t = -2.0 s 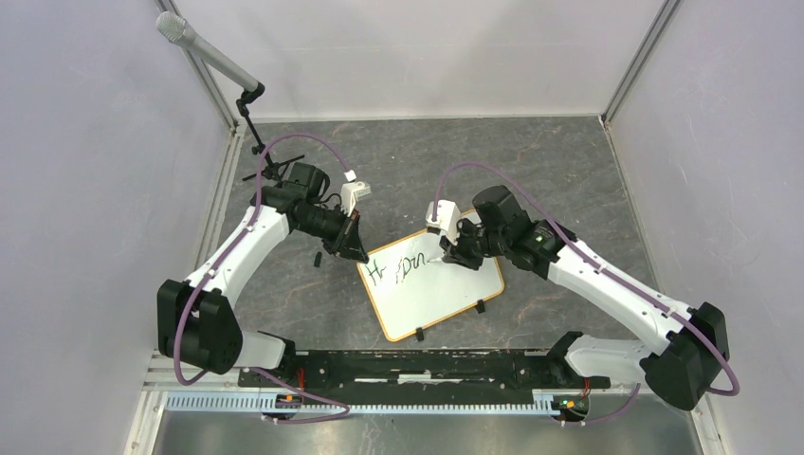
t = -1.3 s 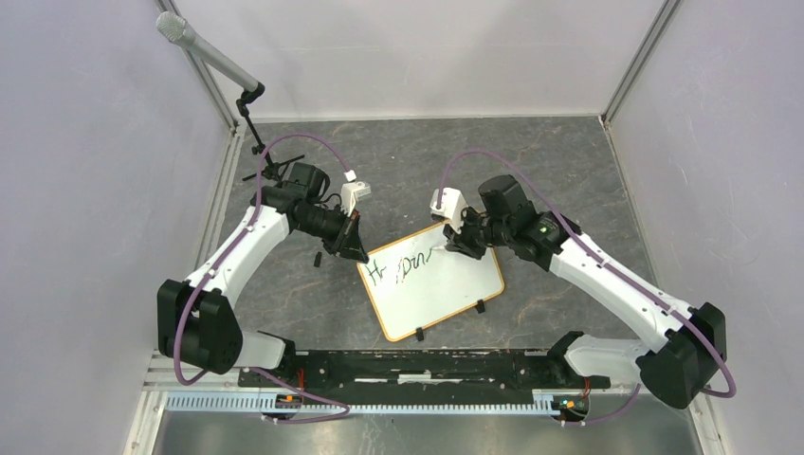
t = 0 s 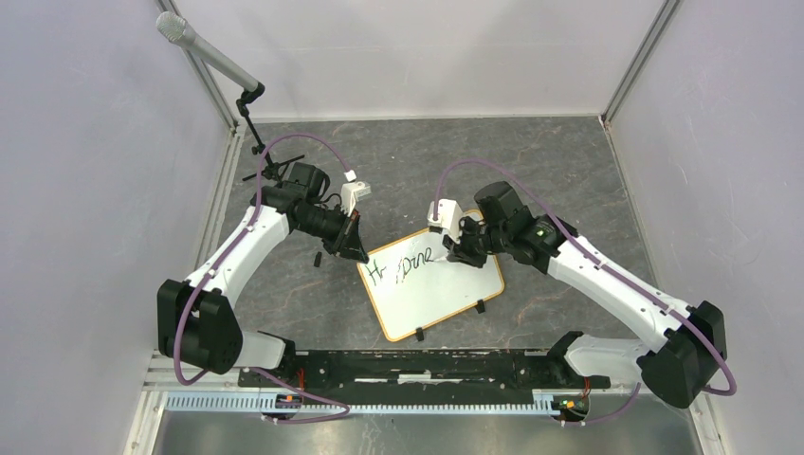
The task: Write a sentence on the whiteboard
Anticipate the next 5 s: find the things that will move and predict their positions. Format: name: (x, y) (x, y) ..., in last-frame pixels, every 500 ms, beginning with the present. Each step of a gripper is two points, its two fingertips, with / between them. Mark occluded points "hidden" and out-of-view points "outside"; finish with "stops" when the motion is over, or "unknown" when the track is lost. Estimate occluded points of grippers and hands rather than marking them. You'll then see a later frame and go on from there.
white marker pen: (448, 258) (457, 246) (458, 240) (454, 242) (450, 246) (452, 251) (456, 254) (450, 259) (455, 251) stops
robot's right gripper: (449, 255)/(450, 253) (457, 245)/(458, 242) (457, 239)/(458, 236) (455, 240)/(456, 238) (449, 244)/(450, 242) (452, 250)/(453, 247) (456, 253)/(457, 250) (450, 257)/(451, 254) (460, 247)/(461, 244) stops

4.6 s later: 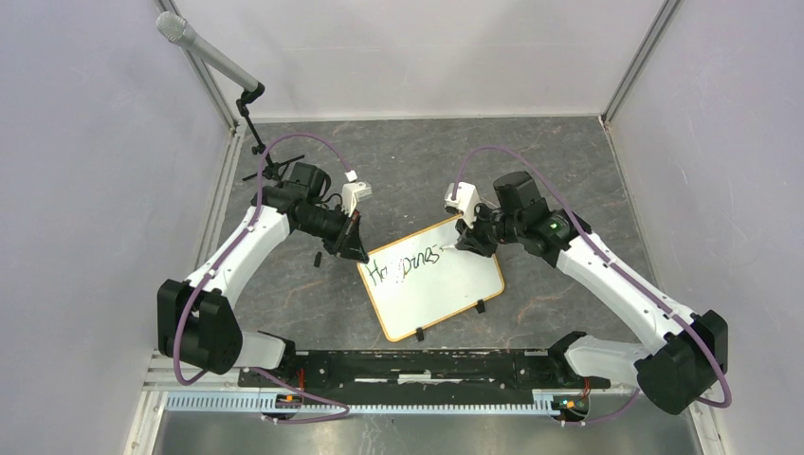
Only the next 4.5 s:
white marker pen: (457, 245) (457, 245) (459, 250) (461, 254) (455, 263) (460, 257) (466, 252) (471, 246) stops
robot's right gripper: (457, 244)/(458, 241) (457, 245)/(458, 242) (460, 248)/(460, 245) (462, 253)/(463, 250) (454, 262)/(455, 259) (438, 281)/(438, 278) (439, 275)/(439, 272) (471, 246)/(471, 243) (471, 246)/(472, 243) (476, 241)/(477, 238)

